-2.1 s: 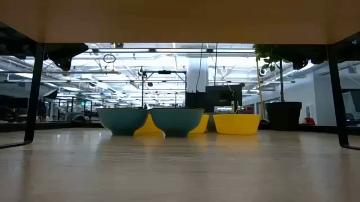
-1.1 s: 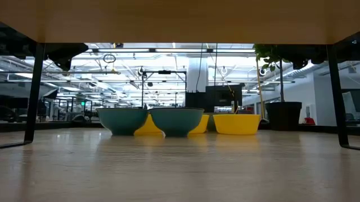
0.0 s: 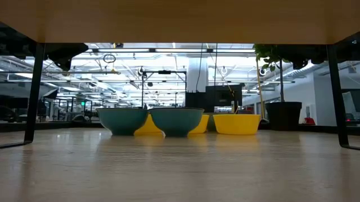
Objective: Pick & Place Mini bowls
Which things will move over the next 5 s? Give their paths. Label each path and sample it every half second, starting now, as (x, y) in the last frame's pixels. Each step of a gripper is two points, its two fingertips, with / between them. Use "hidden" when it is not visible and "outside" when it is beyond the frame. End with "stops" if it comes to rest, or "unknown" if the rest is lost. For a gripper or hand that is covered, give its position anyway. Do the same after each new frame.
right gripper: (272, 49)/(276, 50) (272, 49)/(276, 50) (272, 49)/(276, 50) (272, 49)/(276, 50) (269, 50)/(273, 52) (243, 59)/(251, 66) (220, 83)/(231, 88) (224, 109)/(234, 114) (224, 114)/(235, 118) (225, 117)/(236, 121) (223, 118)/(236, 121)

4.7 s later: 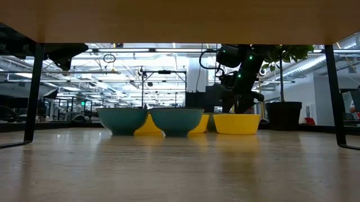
green bowl with speckled interior: (220, 122) (220, 122) (220, 122) (218, 122) (216, 114) (215, 93) (200, 63) (203, 53) (200, 44) stops
yellow bowl: (237, 124) (237, 124) (237, 124) (239, 124) (244, 124) stops
yellow bowl: (188, 124) (188, 124) (188, 124) (186, 124) (180, 124) stops
upside-down yellow bowl: (144, 123) (144, 123) (144, 123) (142, 123) (139, 123) stops
left gripper: (88, 48)/(84, 47) (88, 48)/(84, 47) (88, 48)/(84, 47) (88, 48)/(84, 47) (88, 48)/(84, 47) (88, 48)/(84, 47) (88, 48)/(84, 47) (88, 35)/(84, 35) outside outside outside
right gripper: (224, 117)/(236, 121) (223, 118)/(236, 122) (225, 119)/(234, 121) (226, 119)/(229, 120) (223, 108)/(226, 109) (222, 86)/(224, 85) (205, 54)/(209, 54) (214, 41)/(217, 43) outside outside outside

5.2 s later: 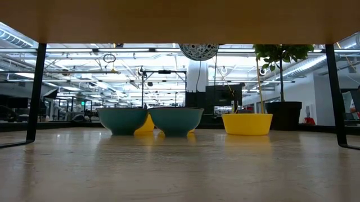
green bowl with speckled interior: (199, 43) (199, 43) (192, 43) (181, 31) hidden hidden hidden hidden hidden hidden hidden

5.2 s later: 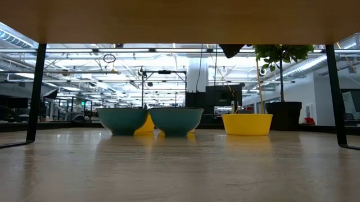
yellow bowl: (247, 124) (247, 124) (247, 124) (246, 124) (245, 123) (244, 122) (235, 106) (213, 68) (203, 50) (201, 47) (201, 46)
right gripper: outside (223, 58)/(229, 64) (241, 89)/(245, 88) (251, 109)/(256, 109) (249, 111)/(254, 111) (247, 114)/(251, 113) (239, 100)/(242, 100) (220, 60)/(224, 63) (212, 43)/(217, 48) stops

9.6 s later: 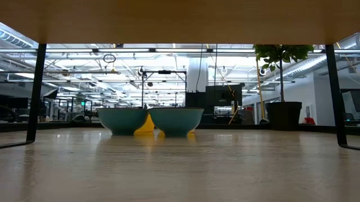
right gripper: outside outside outside outside outside outside outside outside (251, 47)/(254, 48) (246, 50)/(248, 51) (246, 51)/(248, 53)

